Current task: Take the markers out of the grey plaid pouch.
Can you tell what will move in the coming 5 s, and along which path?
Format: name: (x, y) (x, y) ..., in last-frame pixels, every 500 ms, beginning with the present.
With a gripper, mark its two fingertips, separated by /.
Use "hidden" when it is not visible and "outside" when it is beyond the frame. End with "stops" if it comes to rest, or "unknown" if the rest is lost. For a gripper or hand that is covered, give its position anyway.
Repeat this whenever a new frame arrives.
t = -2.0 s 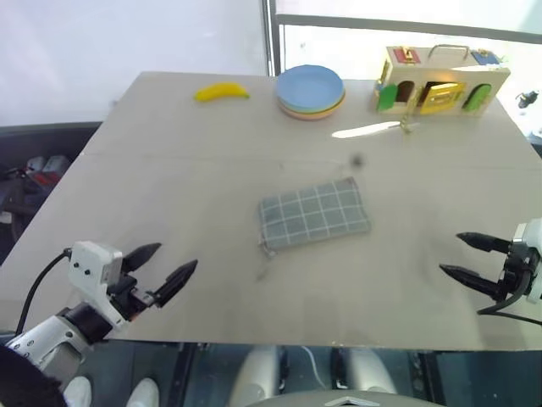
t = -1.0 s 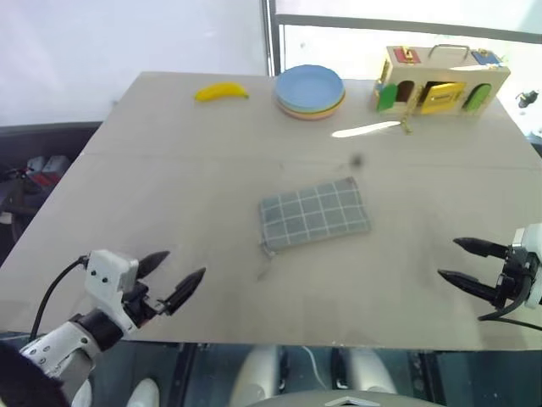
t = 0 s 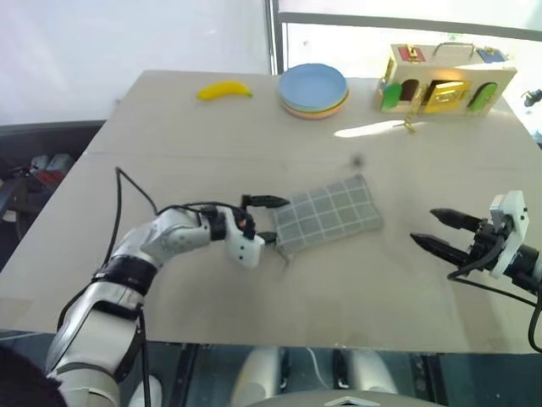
grey plaid pouch: (327, 215) (334, 209) (344, 212) (360, 215) (364, 216) (366, 210) (366, 206) (359, 205) (359, 210) stops
left gripper: (290, 202)/(283, 237) (295, 214)/(291, 219) (303, 211)/(301, 216) (317, 208)/(317, 213) (321, 208)/(321, 212) (322, 205)/(321, 209) (322, 202)/(321, 205) (311, 201)/(310, 204) (318, 208)/(318, 212) (327, 210)/(325, 216) (328, 206)/(328, 216)
right gripper: (429, 211)/(410, 234) (429, 211)/(408, 233) (392, 198)/(376, 235) (343, 183)/(335, 232) (329, 201)/(326, 227) (334, 192)/(330, 201) (370, 169)/(367, 174) (373, 175)/(371, 178) (346, 179)/(329, 209) (333, 198)/(318, 221) (331, 203)/(324, 209)

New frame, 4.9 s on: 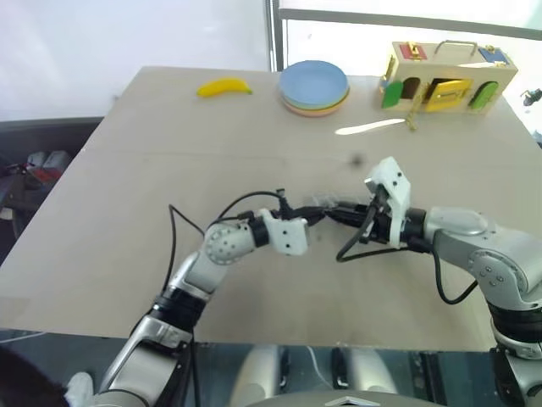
grey plaid pouch: (362, 211) (367, 206) (366, 207) (365, 208) (371, 204) (372, 206) (370, 203) (369, 202) (371, 200) (372, 198) (374, 195)
left gripper: (328, 209)/(326, 214) (327, 197)/(335, 223) (332, 203)/(335, 218) (336, 209)/(335, 214) (343, 198)/(342, 206) (340, 196)/(339, 204) (340, 199)/(338, 207) (340, 201)/(338, 209) (342, 198)/(340, 206) (342, 196)/(340, 205) (327, 188)/(326, 194)
right gripper: (330, 205)/(324, 211) (333, 196)/(326, 201) (333, 201)/(326, 206) (333, 206)/(327, 211) (343, 191)/(337, 195) (343, 188)/(333, 200) (347, 174)/(334, 190) (337, 187)/(323, 203) (338, 179)/(334, 183) (375, 189)/(371, 192) (445, 187)/(441, 191)

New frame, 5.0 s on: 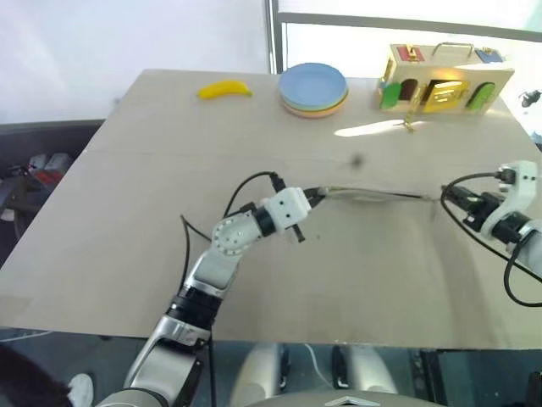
grey plaid pouch: (374, 195) (366, 192) (371, 189) (372, 191) (374, 196) (388, 212) (393, 220) (390, 223) stops
left gripper: (327, 188)/(326, 194) (322, 184)/(321, 189) (327, 180)/(326, 187) (330, 181)/(330, 188) (338, 188)/(339, 195) (344, 202)/(347, 208) (349, 217)/(353, 223) (350, 228)/(355, 234) (349, 229)/(353, 234) stops
right gripper: (445, 187)/(441, 191) (448, 159)/(423, 170) (381, 181)/(377, 186) (372, 188)/(368, 191) (352, 191)/(351, 196) (369, 201)/(369, 216) (374, 210)/(373, 229) (373, 218)/(375, 236) (373, 221)/(375, 234) (373, 223)/(374, 229) (380, 219)/(382, 227)

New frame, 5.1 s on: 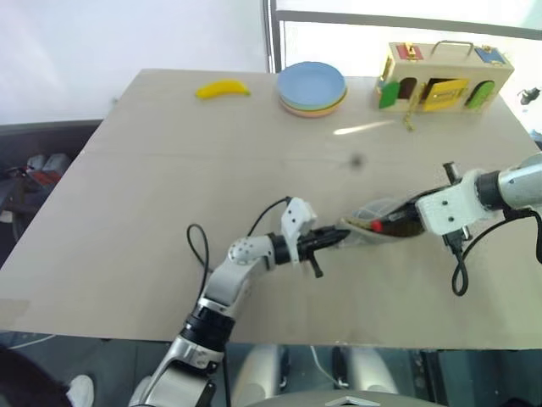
grey plaid pouch: (389, 221) (393, 221) (386, 219) (383, 217) (381, 216) (382, 215) (379, 206) (380, 205) (379, 203) (389, 212) (395, 216)
black marker with red cap: (404, 223) (454, 187) hidden hidden (532, 205) (531, 205) (523, 204) (523, 204) (525, 206) hidden hidden
left gripper: (346, 228)/(351, 231) (346, 228)/(351, 231) (341, 227)/(345, 230) (338, 226)/(342, 229) (338, 226)/(341, 230) (339, 226)/(342, 230) (337, 219)/(341, 222) (339, 220)/(342, 223) (343, 221)/(347, 224) (351, 218)/(355, 222) (359, 222)/(364, 227)
right gripper: (382, 218)/(384, 227) (451, 180)/(454, 194) (450, 191)/(450, 202) (426, 208)/(425, 215) (400, 209)/(399, 215) (364, 188)/(364, 217) (406, 208)/(403, 219) (400, 204)/(399, 209) (373, 210)/(372, 216) (378, 210)/(382, 228) (380, 208)/(387, 231)

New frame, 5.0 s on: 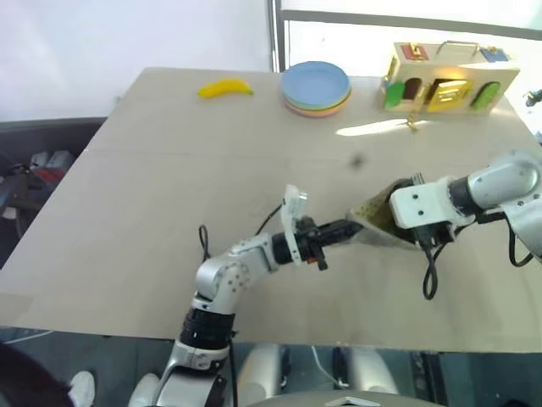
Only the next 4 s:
grey plaid pouch: (395, 216) (390, 222) (386, 220) (385, 218) (384, 218) (380, 214) (368, 205) (324, 174) (282, 192)
green highlighter: hidden (386, 235) hidden hidden (411, 199) (444, 149) (483, 236) (480, 249) (476, 244)
left gripper: (359, 222)/(364, 227) (351, 228)/(356, 233) (349, 227)/(353, 232) (347, 224)/(351, 228) (342, 222)/(345, 225) (334, 217)/(337, 220) (319, 204)/(323, 208) (281, 180)/(284, 185) (253, 222)/(264, 235)
right gripper: (380, 208)/(387, 231) (373, 218)/(379, 237) (368, 225)/(372, 233) (379, 213)/(382, 225) (404, 187)/(403, 207) (444, 137)/(436, 160) (477, 227)/(473, 242) (458, 195)/(442, 228) (441, 239)/(422, 264)

